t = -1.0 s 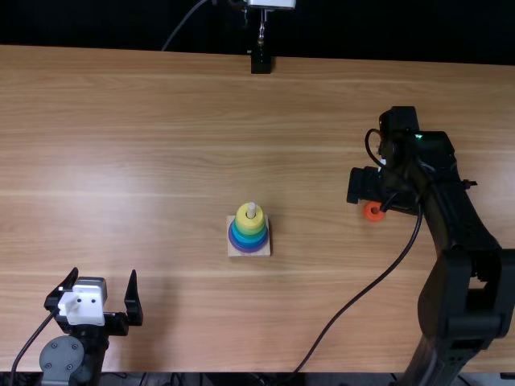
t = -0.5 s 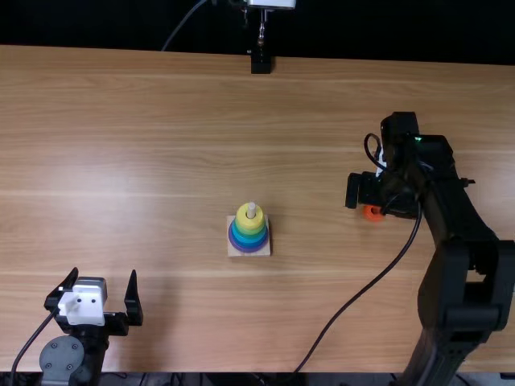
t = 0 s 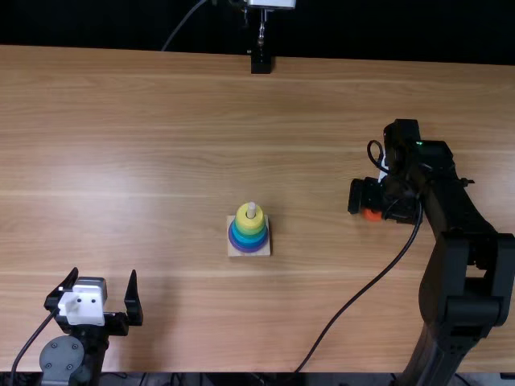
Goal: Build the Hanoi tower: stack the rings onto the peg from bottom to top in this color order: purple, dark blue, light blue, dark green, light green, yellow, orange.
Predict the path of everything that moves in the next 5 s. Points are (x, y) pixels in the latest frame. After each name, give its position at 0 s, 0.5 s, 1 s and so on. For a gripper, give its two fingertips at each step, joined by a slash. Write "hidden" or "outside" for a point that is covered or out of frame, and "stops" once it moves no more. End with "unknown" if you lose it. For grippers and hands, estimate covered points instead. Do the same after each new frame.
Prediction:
orange ring: (373, 211) (373, 211) (375, 208) (375, 204) (336, 194) hidden hidden hidden hidden hidden (251, 212)
robot's right gripper: (352, 208)/(396, 215) (357, 204)/(390, 210) (363, 205)/(384, 208) (363, 196)/(384, 197) (320, 191)/(342, 184) (276, 193)/(297, 180) (255, 199)/(275, 183) (248, 201)/(268, 185) (239, 205)/(259, 188) (236, 208)/(255, 192) (233, 212)/(257, 191)

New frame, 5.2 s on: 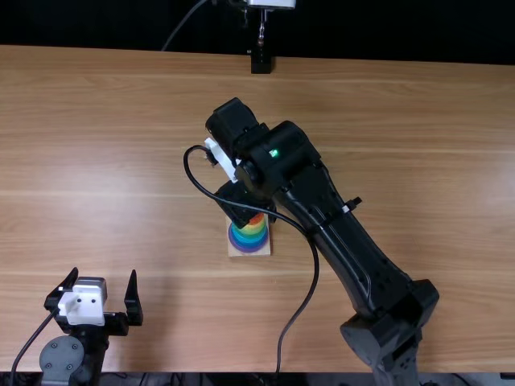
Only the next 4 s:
robot's right gripper: (229, 209)/(259, 184) (221, 154)/(261, 127) (304, 139)/(356, 120) (390, 159)/(452, 155) (404, 224)/(464, 227) (394, 256)/(452, 261) (386, 263)/(441, 266) (384, 267)/(439, 270) (384, 267)/(439, 270)

